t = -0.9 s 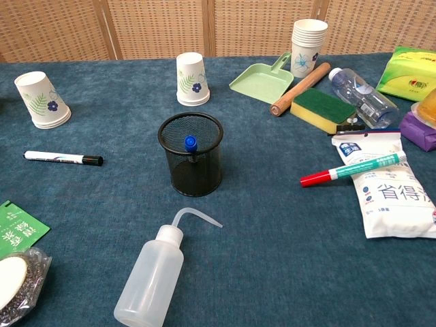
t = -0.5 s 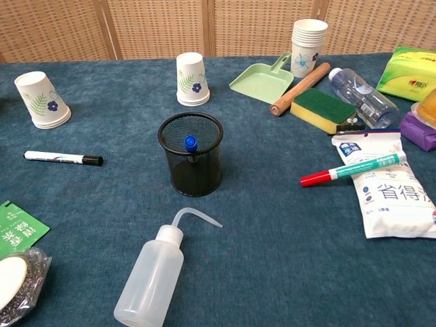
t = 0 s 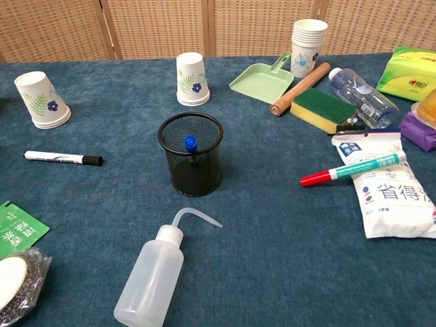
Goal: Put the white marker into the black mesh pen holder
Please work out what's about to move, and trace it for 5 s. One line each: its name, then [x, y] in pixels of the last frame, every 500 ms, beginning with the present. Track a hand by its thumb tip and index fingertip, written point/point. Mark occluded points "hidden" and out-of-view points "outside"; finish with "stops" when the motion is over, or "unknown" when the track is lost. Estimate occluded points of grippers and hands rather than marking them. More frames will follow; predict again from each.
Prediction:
white marker with black cap: [63, 158] [63, 158] [63, 158] [63, 158] [63, 158] [63, 158] [63, 156] [71, 117] [99, 69] [139, 72] [177, 81]
five-fingered robot hand: outside [5, 146]/[23, 118] [30, 156]/[49, 133] [47, 162]/[63, 142] [57, 165]/[70, 147] [61, 164]/[67, 152] [60, 162]/[65, 151] [67, 125]/[74, 113] [88, 71]/[98, 59] [129, 66]/[141, 56] [168, 78]/[182, 69]

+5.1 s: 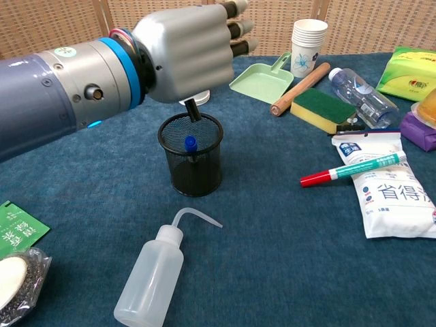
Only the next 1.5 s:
white marker with black cap: [184, 82] [195, 117] [191, 140] [191, 140]
five-fingered robot hand: [176, 80]/[190, 72] [181, 99]/[210, 92] [158, 71]/[210, 59] [105, 43]/[140, 0]

